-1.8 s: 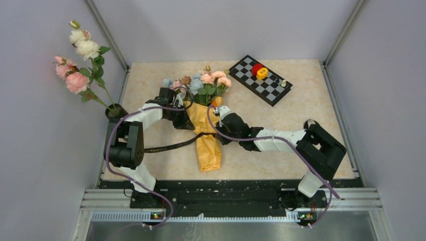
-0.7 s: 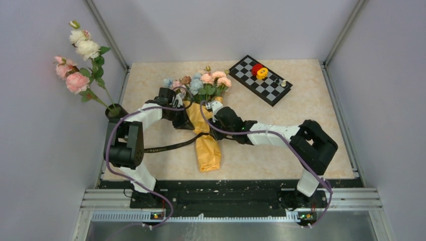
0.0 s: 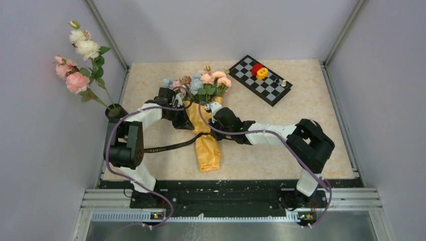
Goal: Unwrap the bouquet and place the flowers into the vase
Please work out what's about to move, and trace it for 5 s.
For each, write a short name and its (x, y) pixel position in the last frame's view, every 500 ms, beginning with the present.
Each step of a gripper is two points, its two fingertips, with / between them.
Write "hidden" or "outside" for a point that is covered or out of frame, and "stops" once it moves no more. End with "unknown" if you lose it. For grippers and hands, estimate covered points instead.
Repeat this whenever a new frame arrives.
robot's right gripper: (211, 133)/(211, 133) (214, 136)/(214, 136) (217, 140)/(217, 140) (216, 138)/(218, 137) (210, 132)/(212, 130) (210, 135)/(212, 133) (211, 133)/(211, 133) (214, 137)/(214, 137) (217, 141)/(217, 141) (216, 138)/(219, 136) (216, 134)/(223, 130)

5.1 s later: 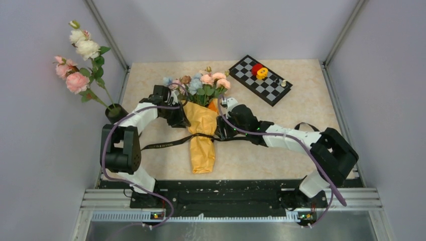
robot's left gripper: (187, 126)/(190, 125) (172, 122)/(189, 118) (172, 122)/(190, 123) (195, 125)/(208, 131) (203, 128)/(210, 131) (205, 130)/(210, 132) (206, 134)/(209, 135) (206, 134)/(208, 135) (208, 134)/(208, 134) (206, 132)/(206, 132) (207, 132)/(210, 133)
robot's right gripper: (215, 132)/(224, 128) (216, 131)/(225, 127) (217, 135)/(226, 130) (220, 138)/(229, 134) (223, 141)/(232, 137) (217, 142)/(223, 139) (213, 139)/(217, 137) (212, 137)/(214, 137) (213, 137)/(213, 137) (214, 137)/(214, 137) (217, 140)/(217, 140)

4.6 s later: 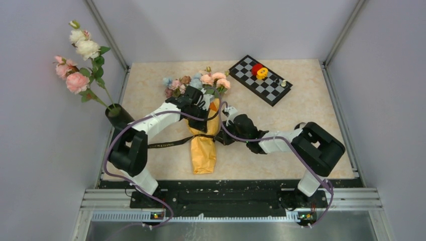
robot's left gripper: (207, 132)/(207, 132) (207, 132)/(211, 134) (208, 135)/(212, 136) (209, 136)/(213, 137) (211, 138)/(211, 138) (208, 135)/(208, 135) (202, 131)/(202, 131) (190, 131)/(190, 131) stops
robot's right gripper: (215, 137)/(215, 137) (217, 140)/(217, 140) (217, 140)/(217, 140) (217, 140)/(217, 140) (218, 140)/(218, 140) (221, 142)/(221, 142) (222, 142)/(222, 142) (223, 143)/(223, 143) (223, 142)/(224, 141) (224, 140)/(229, 138) (218, 134)/(222, 131)

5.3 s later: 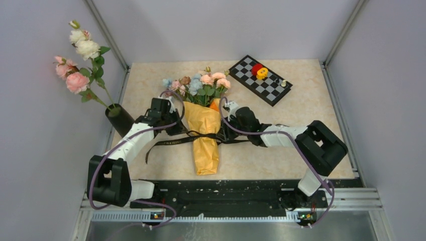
robot's left gripper: (187, 131)/(187, 131) (186, 131)/(186, 131) (182, 137)/(182, 137) (178, 139)/(184, 135) (180, 135)/(194, 133) (185, 135)/(199, 132) (191, 135)/(204, 130) (195, 135)/(200, 133) (196, 134)/(196, 134) (188, 130)/(188, 130) (177, 138)/(177, 138)
robot's right gripper: (217, 135)/(221, 132) (219, 134)/(219, 134) (228, 140)/(228, 140) (228, 140)/(229, 140) (226, 137)/(231, 136) (220, 134)/(226, 132) (218, 135)/(223, 132) (220, 134)/(220, 134) (224, 133)/(224, 133) (231, 132)/(231, 132) (237, 136)/(237, 136)

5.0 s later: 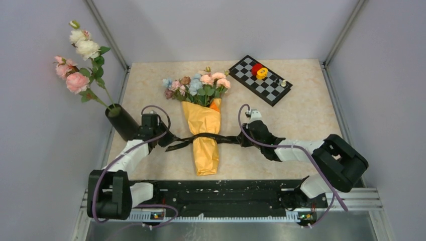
robot's left gripper: (177, 138)/(177, 138) (170, 142)/(176, 136) (173, 143)/(185, 133) (186, 140)/(195, 132) (189, 136)/(195, 130) (192, 131)/(192, 131) (184, 133)/(184, 133) (179, 133)/(179, 133) (178, 138)/(178, 138) (177, 140)/(177, 140) (170, 138)/(170, 138)
robot's right gripper: (238, 137)/(238, 137) (236, 136)/(241, 136) (228, 134)/(236, 131) (224, 135)/(231, 131) (223, 135)/(230, 132) (219, 136)/(226, 132) (221, 135)/(229, 131) (219, 134)/(226, 130) (218, 136)/(222, 133) (218, 138)/(220, 136) (221, 137)/(221, 137)

